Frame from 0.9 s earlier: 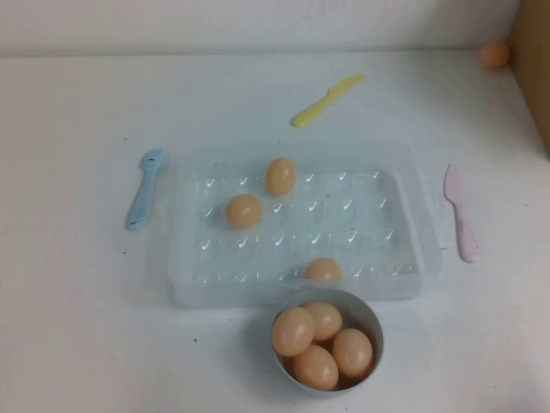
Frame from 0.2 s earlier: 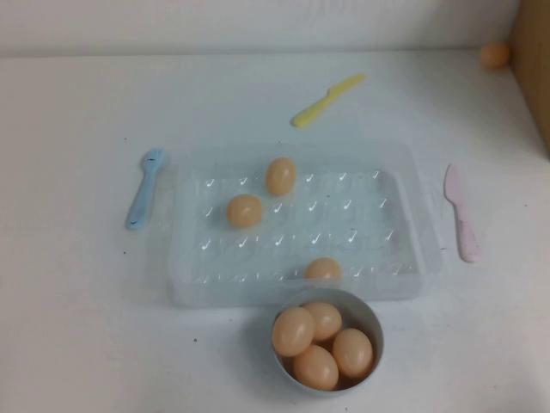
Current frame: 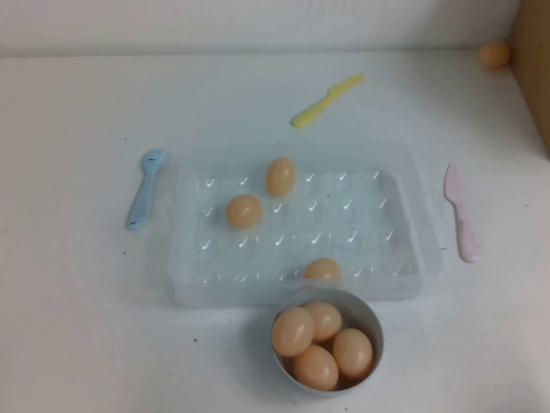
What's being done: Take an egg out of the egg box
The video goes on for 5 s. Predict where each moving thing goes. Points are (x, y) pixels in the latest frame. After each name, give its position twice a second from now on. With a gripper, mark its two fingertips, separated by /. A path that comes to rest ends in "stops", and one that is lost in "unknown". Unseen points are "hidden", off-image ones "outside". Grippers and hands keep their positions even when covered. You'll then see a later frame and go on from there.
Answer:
robot's right gripper: outside outside outside outside (548, 285)/(548, 285) (446, 236)/(446, 236) (333, 198)/(336, 195) (285, 239)/(322, 219) (306, 264)/(344, 245) (304, 262)/(345, 249) (301, 276)/(342, 266)

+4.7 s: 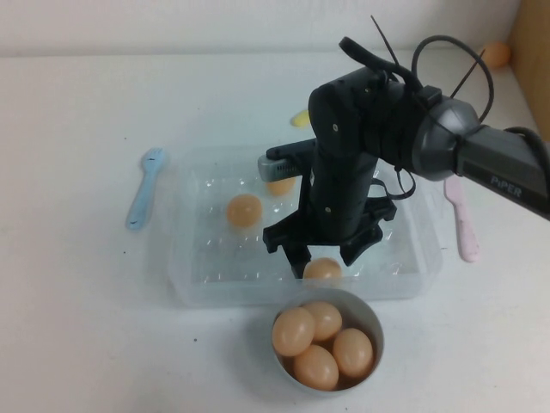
brown egg: (323, 274) (317, 265) (317, 263) (342, 293) (357, 324) (351, 313) stops
robot's right gripper: (300, 271)/(342, 260) (301, 283)/(342, 273) (288, 245)/(323, 237) (338, 327)/(376, 304) (335, 327)/(369, 306) (330, 332)/(373, 302) (362, 284)/(364, 283) (450, 304)/(450, 304) (530, 253)/(530, 253) outside outside

